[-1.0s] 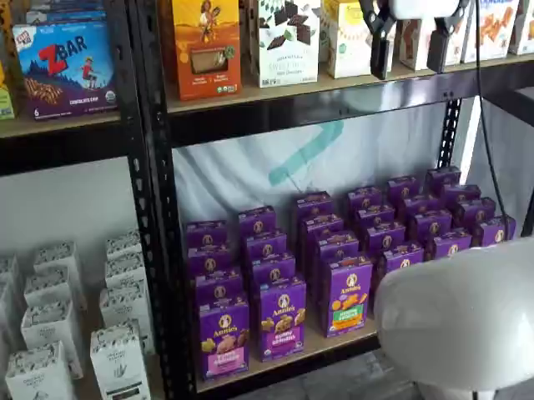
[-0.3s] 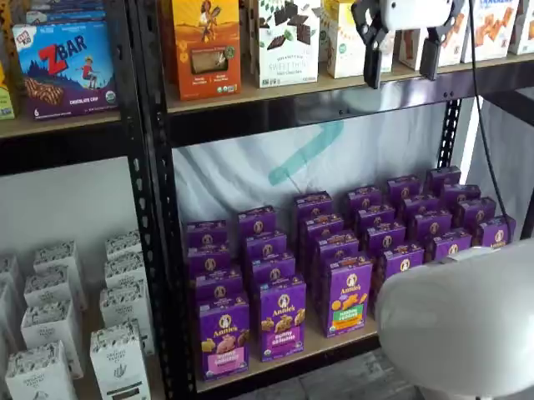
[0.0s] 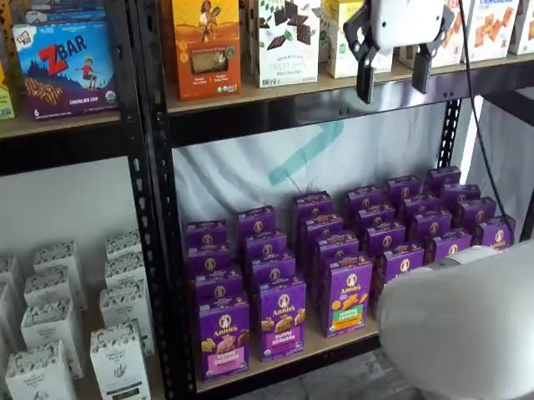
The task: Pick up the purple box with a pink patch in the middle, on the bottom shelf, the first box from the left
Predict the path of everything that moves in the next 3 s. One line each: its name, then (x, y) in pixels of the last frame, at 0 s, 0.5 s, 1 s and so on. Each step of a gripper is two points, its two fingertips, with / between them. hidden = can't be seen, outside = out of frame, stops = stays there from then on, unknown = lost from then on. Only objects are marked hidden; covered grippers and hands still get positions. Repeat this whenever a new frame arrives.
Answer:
white gripper with black fingers: (366, 103)/(421, 93) (344, 144)/(395, 135) (321, 199)/(370, 193) (313, 247)/(359, 237) (301, 285)/(346, 273) (289, 321)/(333, 309) (276, 339)/(320, 327)

